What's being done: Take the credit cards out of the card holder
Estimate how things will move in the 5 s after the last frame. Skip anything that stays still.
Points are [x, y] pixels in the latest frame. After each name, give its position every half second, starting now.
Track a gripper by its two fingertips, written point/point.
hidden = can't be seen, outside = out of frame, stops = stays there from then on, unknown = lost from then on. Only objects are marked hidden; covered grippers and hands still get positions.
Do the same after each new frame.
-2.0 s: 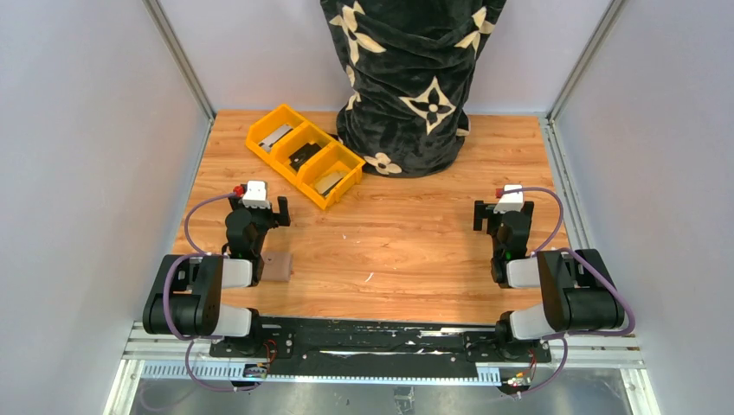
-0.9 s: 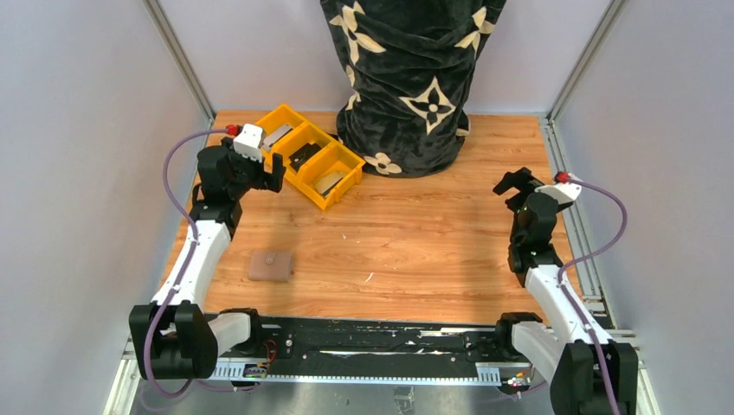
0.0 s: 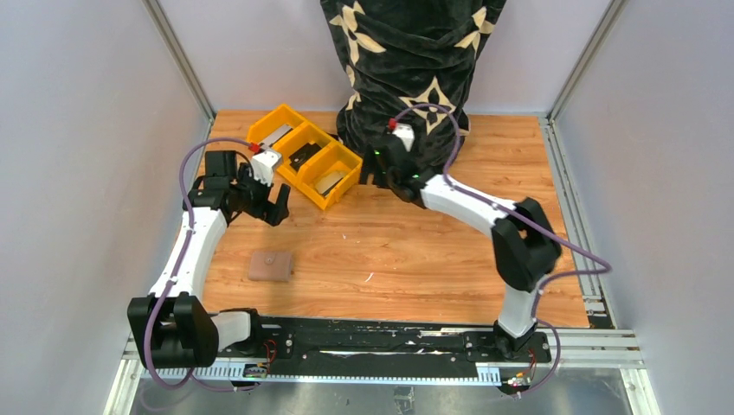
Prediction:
yellow three-compartment bin: [305, 156] [305, 156] [305, 157] [300, 173] [309, 194] [342, 197] [374, 201] [384, 202] stops
robot's left gripper: [262, 197]/[288, 212] [260, 206]/[286, 222] [260, 210]/[285, 228] [258, 211]/[283, 231] [258, 213]/[282, 234] [259, 221]/[281, 245] [261, 237]/[277, 265] [261, 245]/[267, 277] [264, 242]/[266, 274] [273, 243]/[272, 274] [276, 244]/[274, 276]
robot's right gripper: [361, 171]/[389, 175] [335, 177]/[360, 180] [334, 177]/[352, 180] [348, 187]/[352, 188] [362, 202]/[365, 202] [407, 215]/[411, 215] [443, 208]/[448, 209] [442, 203]/[459, 204] [448, 199]/[455, 199] [442, 197]/[459, 197] [445, 203]/[452, 203]

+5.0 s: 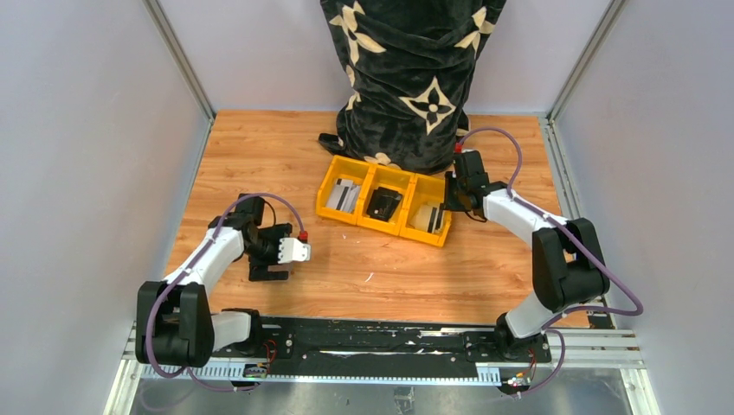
yellow three-compartment bin: [384, 202] [390, 214] stops
pink card holder: [271, 266] [271, 266] hidden hidden hidden [295, 269] [300, 263] [308, 252] [326, 240] [328, 250] [320, 249]
robot's left gripper: [276, 244]/[274, 276] [279, 246]/[275, 276] [279, 257]/[275, 275] [298, 238]/[297, 252] [300, 236]/[300, 237] [296, 248]/[296, 248] [297, 237]/[297, 238] [296, 218]/[303, 261] [293, 236]/[301, 284] [297, 241]/[301, 284] [297, 258]/[301, 303]
robot's right gripper: [445, 203]/[452, 203] [447, 195]/[452, 195] [445, 197]/[468, 197] [399, 209]/[419, 206] [328, 249]/[342, 241] [322, 263]/[336, 243] [298, 266]/[308, 234] [298, 242]/[298, 242] [344, 223]/[344, 223] [337, 239]/[337, 239] [332, 234]/[332, 234]

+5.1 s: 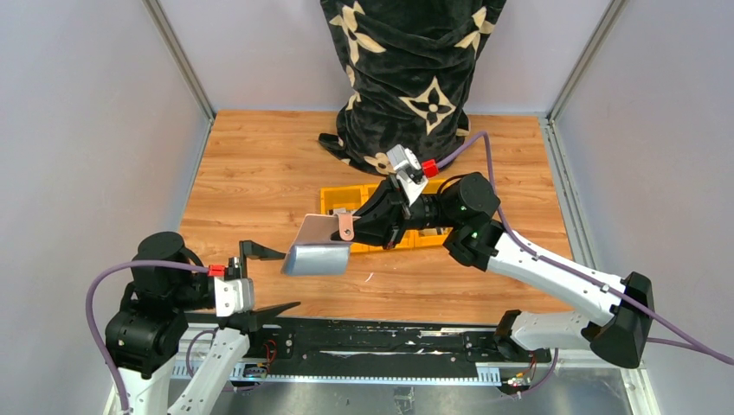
pink card holder: [318, 245] [314, 254] [311, 258] [305, 273] [304, 277] [309, 268] [312, 250] [312, 247] [306, 242] stops
robot's left gripper: [298, 258]/[301, 303] [295, 256]/[299, 294] [295, 259]/[297, 282] [293, 259]/[296, 281] [294, 272]/[295, 278] [301, 271]/[301, 271] [301, 253]/[301, 254] [300, 256]/[300, 256] [301, 253]/[302, 274] [294, 251]/[298, 282] [296, 240]/[296, 240]
robot's right gripper: [330, 236]/[330, 236] [325, 247]/[325, 247] [321, 250]/[321, 250] [310, 263]/[310, 263] [304, 271]/[304, 271] [337, 271]/[327, 235] [337, 277]/[331, 241] [323, 270]/[317, 236] [310, 236]/[310, 236] [311, 238]/[311, 238] [305, 263]/[303, 251]

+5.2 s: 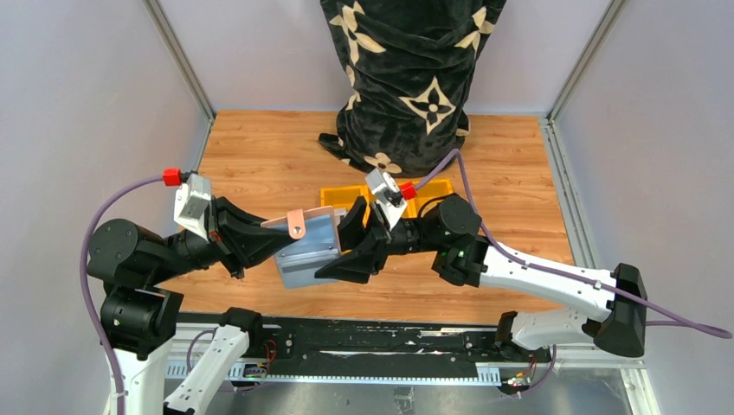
pink card holder: [305, 246] [305, 236] [305, 227] [303, 223] [301, 220] [301, 221] [303, 224] stops
robot's left gripper: [297, 233]/[297, 233] [295, 221]/[295, 221] [293, 219]/[293, 219] [292, 215]/[292, 216] [290, 217]/[290, 217] stops
robot's right gripper: [314, 278]/[308, 258] [329, 285]/[325, 273] [324, 261]/[324, 255] [327, 243]/[328, 234] [330, 235]/[330, 230] [332, 254]/[330, 242] [344, 262]/[343, 239] [334, 260]/[334, 240] [334, 257]/[334, 241] [337, 274]/[334, 255] [333, 261]/[333, 256]

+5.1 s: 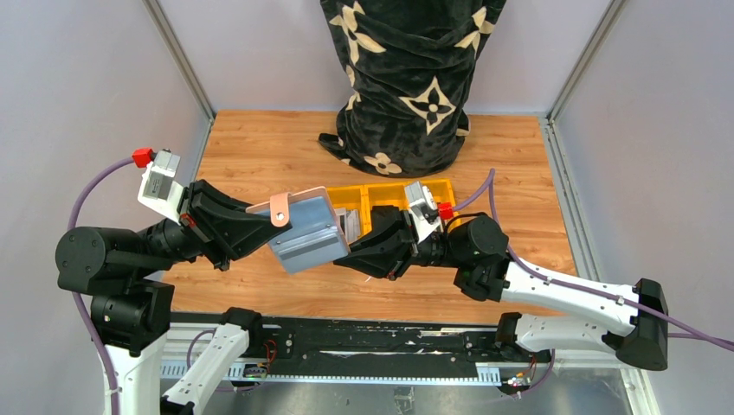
pink card holder: [303, 229] [301, 233] [300, 237] [300, 241] [299, 243] [299, 243] [298, 242] [297, 240] [294, 234] [291, 227] [282, 237]
robot's right gripper: [334, 261]/[333, 256] [327, 250]/[327, 246] [327, 255]/[325, 243] [327, 260]/[320, 235] [328, 272]/[319, 245] [342, 291]/[331, 268] [341, 290]/[333, 273] [333, 274]/[331, 268] [330, 259]/[328, 254] [328, 244]/[328, 230] [325, 253]/[325, 253]

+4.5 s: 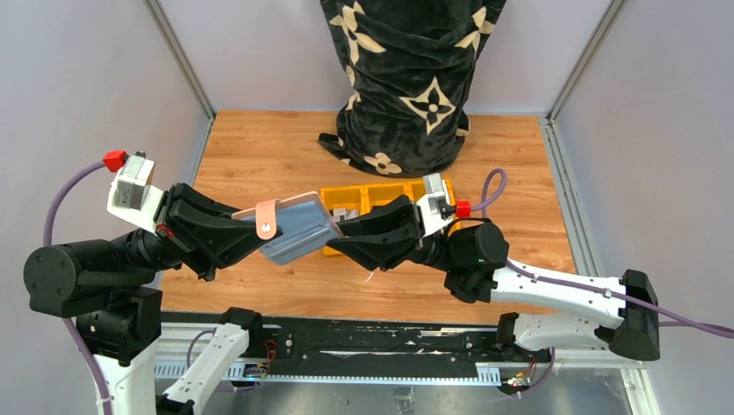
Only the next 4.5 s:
pink card holder: [291, 227] [281, 238] [278, 246] [273, 240] [275, 231] [276, 227] [274, 223] [270, 225] [275, 230] [283, 230]
robot's left gripper: [280, 227]/[280, 227] [280, 226]/[280, 230] [291, 220]/[295, 258] [290, 236]/[292, 246] [294, 238]/[294, 242] [293, 239]/[293, 242] [293, 237]/[293, 241] [290, 236]/[290, 240] [291, 232]/[290, 264] [255, 211]/[283, 264]
robot's right gripper: [329, 244]/[328, 230] [324, 255]/[324, 255] [321, 253]/[321, 253] [315, 246]/[315, 246] [321, 261]/[319, 248] [321, 250]/[320, 246] [320, 241]/[319, 238] [315, 236]/[314, 232] [303, 239]/[303, 239] [298, 211]/[299, 211]

